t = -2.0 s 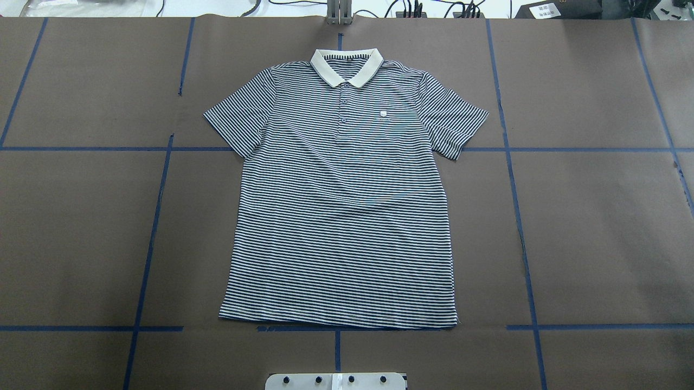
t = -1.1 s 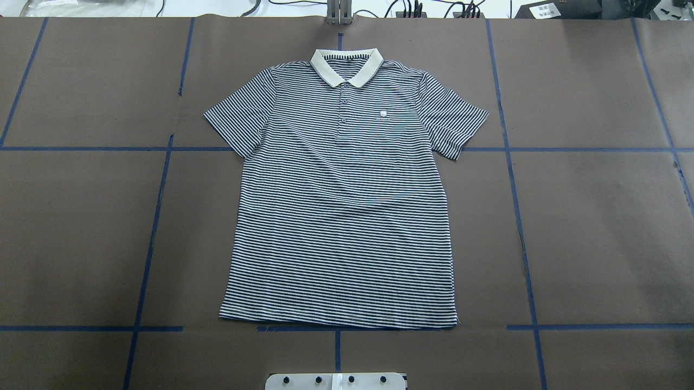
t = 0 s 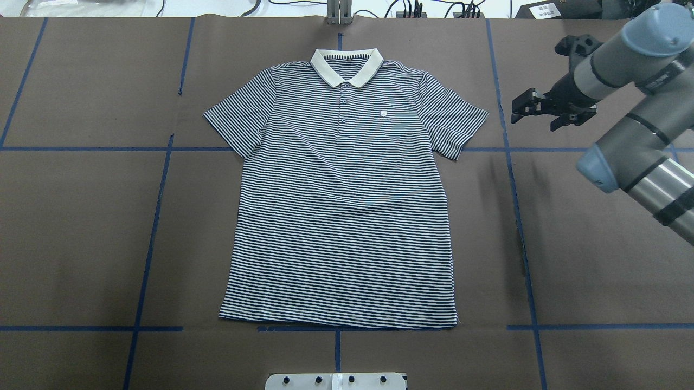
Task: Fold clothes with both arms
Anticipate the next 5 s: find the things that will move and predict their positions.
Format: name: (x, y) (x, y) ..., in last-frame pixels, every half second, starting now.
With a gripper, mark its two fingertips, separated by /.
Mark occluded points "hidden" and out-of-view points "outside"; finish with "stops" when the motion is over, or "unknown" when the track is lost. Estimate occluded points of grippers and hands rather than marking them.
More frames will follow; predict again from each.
robot's left gripper: outside outside outside outside outside outside outside outside (74, 107)/(107, 108) (179, 117)/(216, 114) (191, 116)/(220, 114)
robot's right gripper: (512, 120)/(548, 127) (473, 108)/(502, 117) (467, 108)/(490, 115) (475, 112)/(484, 114) (462, 109)/(462, 110) (405, 100)/(405, 100) (395, 83)/(395, 83) (384, 71)/(397, 78) (384, 84)/(418, 98) (417, 104)/(454, 120) (438, 115)/(475, 131)

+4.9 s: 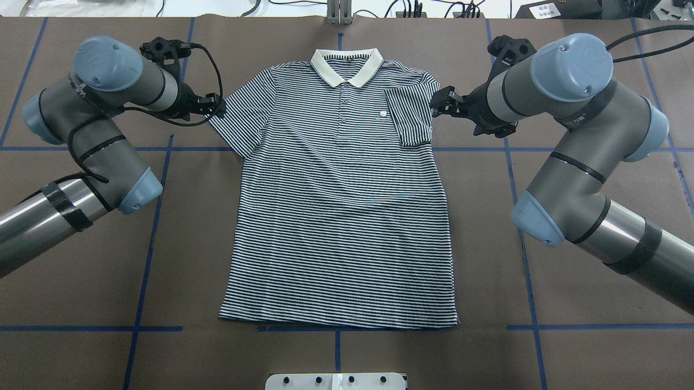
robot's left gripper: (190, 117)/(223, 115) (195, 114)/(216, 113) (198, 115)/(217, 114) (201, 117)/(218, 117) (214, 114)/(215, 114) (230, 103)/(231, 103) (270, 109)/(270, 109) (275, 111)/(275, 111) (276, 110)/(277, 110) (278, 104)/(297, 102) (272, 118)/(305, 112)
robot's right gripper: (435, 114)/(473, 130) (440, 116)/(477, 132) (441, 117)/(478, 133) (441, 117)/(479, 133) (441, 116)/(479, 132) (442, 116)/(480, 132) (443, 117)/(481, 133) (442, 117)/(480, 133) (440, 116)/(479, 132) (442, 115)/(480, 131) (447, 133)/(484, 151)

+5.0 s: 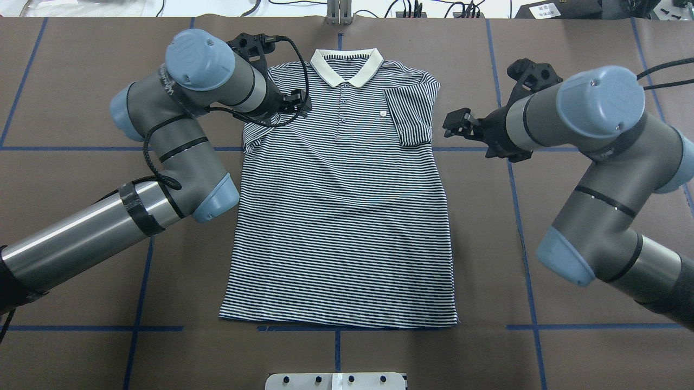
robot's left gripper: (272, 118)/(305, 112) (258, 138)/(292, 132) (250, 144)/(285, 138) (247, 146)/(282, 140) (247, 146)/(282, 140) (245, 147)/(280, 141) (244, 147)/(279, 141) (242, 171)/(277, 162) (232, 229)/(268, 221) (230, 261)/(267, 252) (227, 281)/(264, 271)
robot's right gripper: (446, 134)/(484, 153) (426, 222)/(462, 244) (431, 299)/(461, 319) (441, 312)/(464, 326) (445, 316)/(466, 329) (453, 323)/(454, 324) stops

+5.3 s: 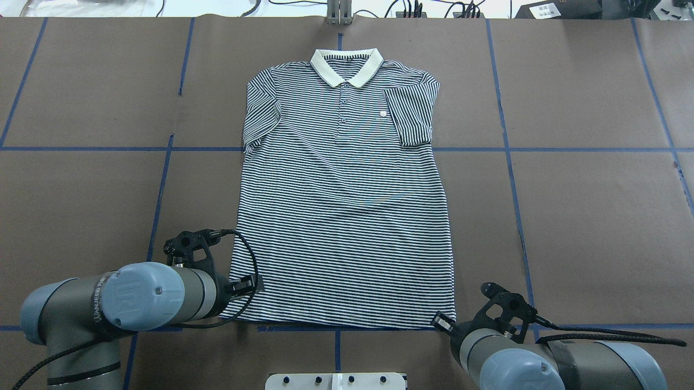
striped polo shirt: (342, 197) (342, 197) (342, 197) (342, 197) (344, 205) (346, 214) (349, 223) (349, 213) (348, 203) (347, 182) (346, 163)
robot's left gripper: (220, 297)/(258, 286) (213, 313)/(249, 303) (222, 314)/(239, 309) (227, 313)/(230, 312) (235, 315)/(236, 314) (244, 333)/(245, 332) (244, 342)/(245, 341) (250, 293)/(251, 293) (254, 266)/(255, 266) (259, 205)/(261, 204) (254, 149)/(255, 148)
robot's right gripper: (453, 327)/(453, 327) (453, 327)/(453, 327) (453, 327)/(453, 327) (452, 327)/(452, 327) (457, 329)/(457, 329) (468, 352)/(468, 352) (480, 351)/(480, 351) (462, 317)/(462, 317) (451, 300)/(451, 300) (441, 242)/(441, 242) (443, 171)/(443, 171)

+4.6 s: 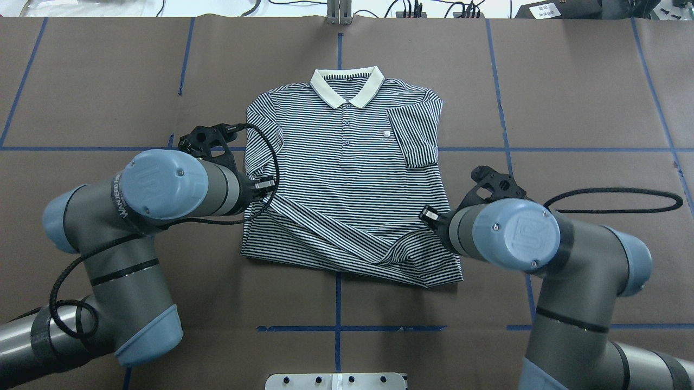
striped polo shirt: (347, 178) (346, 160) (344, 146) (342, 144) stops
robot's left gripper: (258, 195)/(260, 195) (253, 141)/(254, 140) (245, 101)/(246, 101) (236, 94)/(237, 94) (239, 95)/(240, 95) (242, 100)/(243, 100) (242, 106)/(249, 104) (236, 103)/(257, 97) (234, 100)/(255, 94) stops
robot's right gripper: (440, 229)/(440, 229) (443, 161)/(443, 161) (444, 107)/(444, 107) (438, 91)/(438, 91) (440, 95)/(440, 95) (443, 93)/(443, 93) (443, 91)/(443, 91) (444, 88)/(444, 88) (446, 89)/(446, 89) (436, 93)/(443, 97) (425, 132)/(435, 138)

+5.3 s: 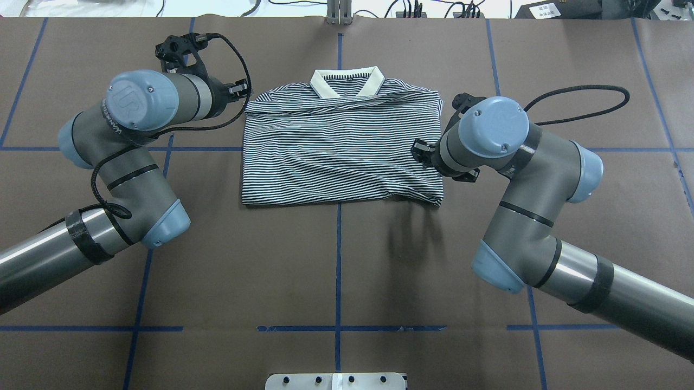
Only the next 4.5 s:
striped polo shirt: (343, 141) (343, 141) (343, 141) (343, 141) (348, 146) (366, 167) (385, 187) (406, 239) (417, 276) (418, 276)
robot's left gripper: (227, 98)/(248, 92) (226, 99)/(247, 92) (226, 99)/(247, 91) (225, 100)/(245, 92) (223, 101)/(243, 94) (223, 100)/(244, 93) (223, 101)/(243, 94) (232, 100)/(252, 93) (258, 134)/(279, 125) (271, 212)/(295, 201)
robot's right gripper: (426, 167)/(439, 173) (430, 194)/(445, 200) (430, 199)/(444, 204) (432, 196)/(445, 201) (439, 197)/(440, 198) (455, 201)/(455, 201) (486, 256)/(486, 256) (480, 362)/(480, 362) outside (473, 311)/(513, 338)

